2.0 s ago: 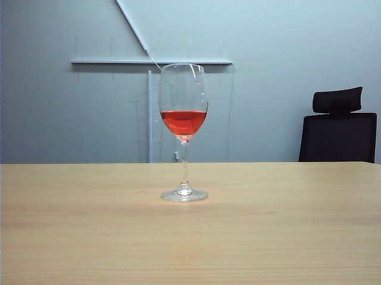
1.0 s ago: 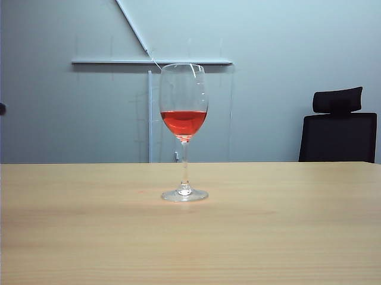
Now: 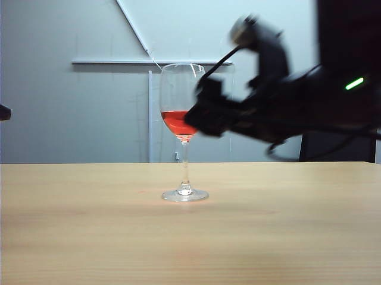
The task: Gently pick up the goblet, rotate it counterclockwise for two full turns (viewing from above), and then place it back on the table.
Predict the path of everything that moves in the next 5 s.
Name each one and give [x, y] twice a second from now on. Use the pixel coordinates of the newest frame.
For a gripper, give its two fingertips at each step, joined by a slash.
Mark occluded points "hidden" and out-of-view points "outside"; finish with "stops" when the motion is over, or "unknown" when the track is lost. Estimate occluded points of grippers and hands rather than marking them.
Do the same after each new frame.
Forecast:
goblet with red liquid: [184, 126] [184, 126] [184, 126] [182, 126] [181, 126] [182, 126] [186, 122] [190, 113] [194, 108] [186, 95] [175, 94]
robot's left gripper: [10, 115]/[10, 115] [10, 115]/[10, 115] [10, 114]/[10, 114] [10, 114]/[10, 114] [10, 114]/[10, 114] [10, 114]/[10, 114] [10, 114]/[10, 114] [9, 109]/[9, 109] [9, 108]/[9, 108] [7, 97]/[7, 97] [6, 95]/[6, 95]
robot's right gripper: [187, 119]/[227, 125] [165, 142]/[203, 145] [160, 152]/[198, 153] [165, 153]/[189, 155] [170, 154]/[185, 155] [174, 152]/[181, 152] [176, 151]/[179, 151] [179, 136]/[181, 137] [190, 137]/[193, 139] [186, 121]/[189, 121] [182, 118]/[185, 117]

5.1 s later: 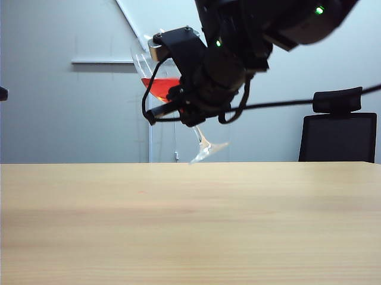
goblet with red liquid: [173, 94] [199, 74] [204, 92] [164, 81] [175, 85] [183, 116] [177, 126] stops
robot's left gripper: [6, 95]/[6, 95] [6, 95]/[6, 95] [6, 95]/[6, 95] [6, 95]/[6, 95] [6, 95]/[6, 95] [6, 95]/[6, 95] [6, 95]/[6, 95] [5, 95]/[5, 95] outside outside outside
robot's right gripper: [182, 119]/[185, 118] [189, 92]/[192, 93] [191, 118]/[194, 120] [161, 109]/[164, 109] [168, 113]/[171, 113] [175, 152]/[178, 152] [170, 152]/[174, 152] [175, 154]/[191, 153] [222, 107]/[240, 108] [286, 52]/[287, 52] [295, 43]/[296, 43]

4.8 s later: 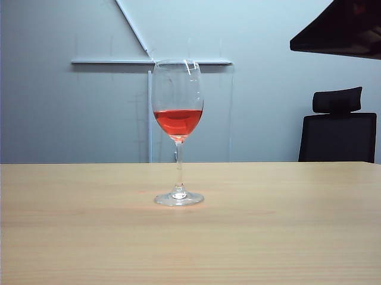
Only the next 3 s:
robot's right gripper: [295, 41]/[296, 41] [295, 43]/[296, 43] [357, 50]/[357, 50] outside outside outside outside

